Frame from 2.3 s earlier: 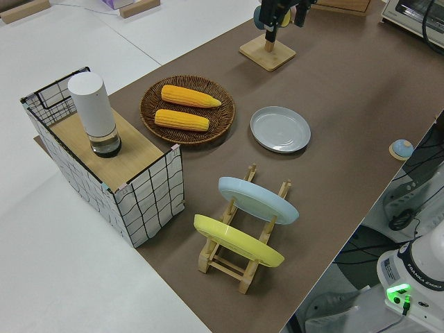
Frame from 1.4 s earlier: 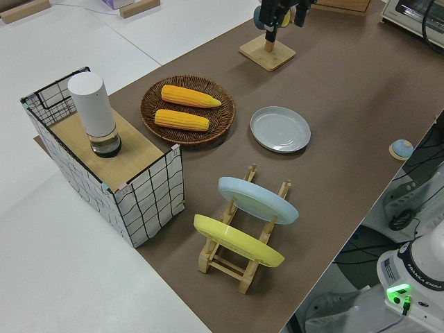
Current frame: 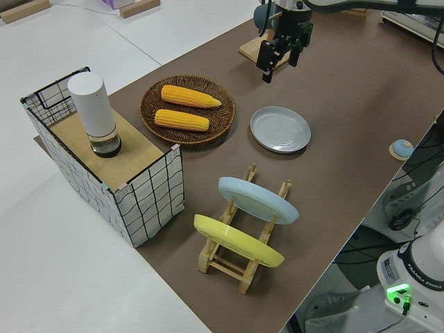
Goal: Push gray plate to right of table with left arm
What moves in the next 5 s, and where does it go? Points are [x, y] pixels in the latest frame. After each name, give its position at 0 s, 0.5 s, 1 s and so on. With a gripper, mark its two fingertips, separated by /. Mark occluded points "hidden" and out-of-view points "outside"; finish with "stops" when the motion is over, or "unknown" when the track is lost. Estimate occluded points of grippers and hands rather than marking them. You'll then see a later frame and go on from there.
black robot gripper: [266, 82]/[292, 66] [263, 94]/[288, 78] [260, 107]/[284, 91] [259, 119]/[282, 103] [258, 130]/[281, 114] [258, 142]/[280, 125] [258, 147]/[279, 130] [258, 151]/[279, 134] [259, 153]/[277, 138] [262, 150]/[272, 141] [265, 147]/[269, 143]

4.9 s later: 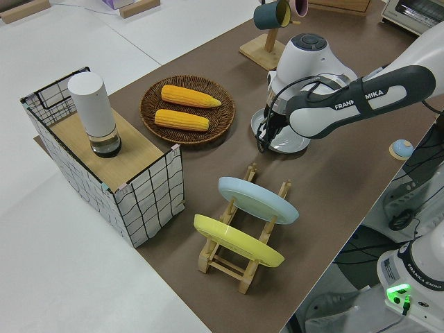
gray plate: [281, 130] [285, 127] [289, 125] [305, 112] [317, 103] [327, 96] [336, 88] [345, 80] [354, 73] [362, 67] [367, 63]
black robot gripper: [265, 147]/[268, 144] [268, 145]/[272, 142] [271, 144]/[275, 140] [290, 130]/[293, 127] [304, 120]/[307, 117] [316, 113]/[319, 109] [326, 105]/[329, 102] [337, 97]/[339, 94] [347, 89]/[350, 86] [357, 82]/[360, 80] [362, 79]/[364, 76]

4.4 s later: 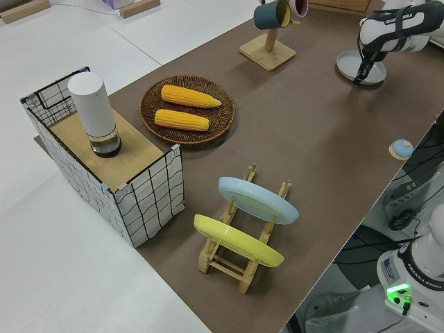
gray plate: [361, 67] [366, 64] [370, 60] stops
black robot gripper: [356, 83]/[359, 80] [361, 79]/[364, 77] [366, 76]/[368, 73] [365, 78]/[372, 70] [365, 80]/[375, 68] [361, 76]/[372, 63] [358, 71]/[368, 58] [354, 66]/[365, 52] [340, 63]/[353, 49] [324, 63]/[341, 49] [306, 67]/[328, 51]

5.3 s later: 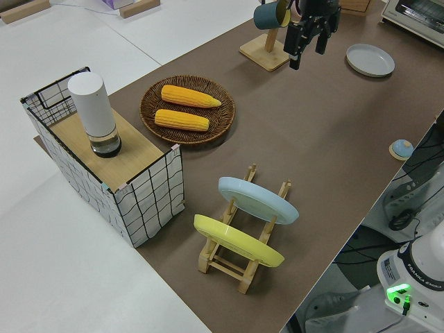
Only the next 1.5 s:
black robot gripper: [293, 69]/[320, 53] [284, 70]/[313, 54] [277, 63]/[308, 49] [273, 54]/[304, 40]

